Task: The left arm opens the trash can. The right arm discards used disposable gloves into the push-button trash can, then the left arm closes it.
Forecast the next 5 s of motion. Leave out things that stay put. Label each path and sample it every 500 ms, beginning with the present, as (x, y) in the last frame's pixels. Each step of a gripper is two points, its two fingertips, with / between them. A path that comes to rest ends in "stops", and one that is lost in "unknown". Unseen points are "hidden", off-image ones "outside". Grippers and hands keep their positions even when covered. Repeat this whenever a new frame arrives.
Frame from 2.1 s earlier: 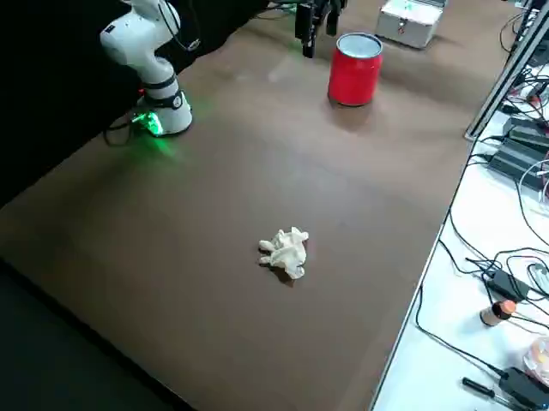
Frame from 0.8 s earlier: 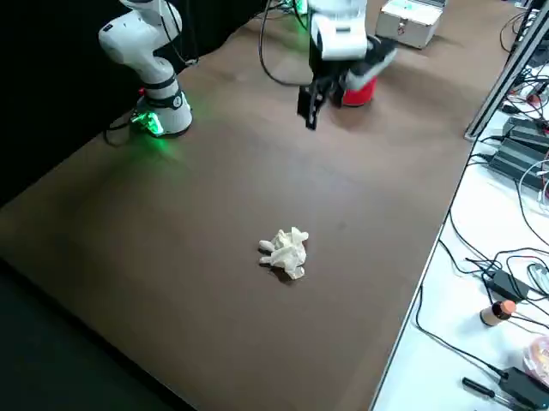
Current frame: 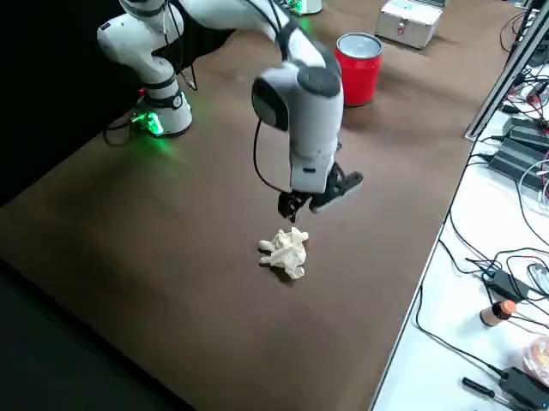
white disposable glove: (286, 252) (286, 252) (286, 252) (285, 253) (285, 254) (285, 256) (284, 258) (291, 249) (313, 217) (334, 179) (351, 128)
left gripper: (292, 222)/(314, 201) (283, 237)/(305, 217) (274, 252)/(296, 234) (275, 255)/(294, 238) (276, 258)/(293, 243) (277, 261)/(291, 248) (279, 261)/(287, 253) (287, 250)/(292, 246) (311, 218)/(315, 214) (331, 179)/(336, 176) (348, 128)/(352, 125)
right gripper: outside outside (365, 37)/(369, 35) (362, 42)/(366, 40) (359, 47)/(362, 45) (358, 49)/(361, 47) (368, 38)/(372, 36) (375, 30)/(378, 28) outside outside outside

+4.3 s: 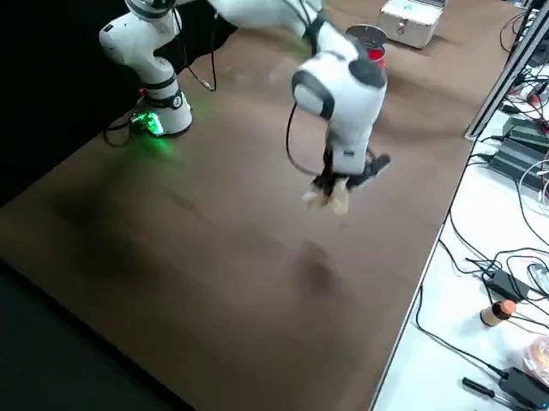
white disposable glove: (329, 196) (345, 145) (362, 95) (372, 57) (369, 45) (365, 44) (361, 48) (358, 52) (355, 56) hidden hidden
left gripper: (326, 196)/(330, 193) (342, 145)/(347, 142) (359, 95)/(363, 91) (369, 58)/(373, 55) (368, 49)/(371, 46) (364, 50)/(368, 46) (361, 54)/(364, 50) (359, 57)/(364, 51) (357, 60)/(363, 53) (356, 62)/(365, 50) (356, 63)/(368, 47)

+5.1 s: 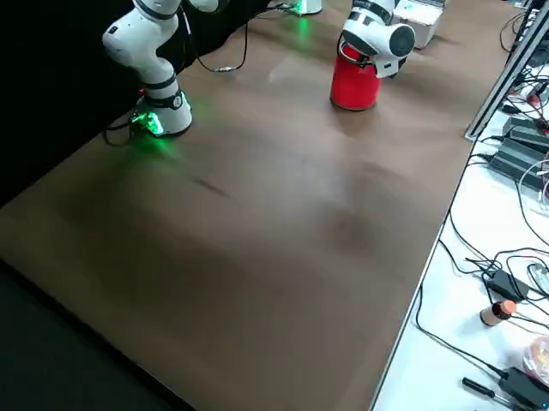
left gripper: (356, 63)/(368, 46) (359, 77)/(373, 58) (361, 90)/(377, 70) (359, 101)/(377, 79) (349, 104)/(369, 81) (341, 93)/(362, 70) (335, 75)/(355, 54) (322, 72)/(342, 52) (316, 66)/(336, 46) (313, 59)/(333, 38) (311, 57)/(332, 36)

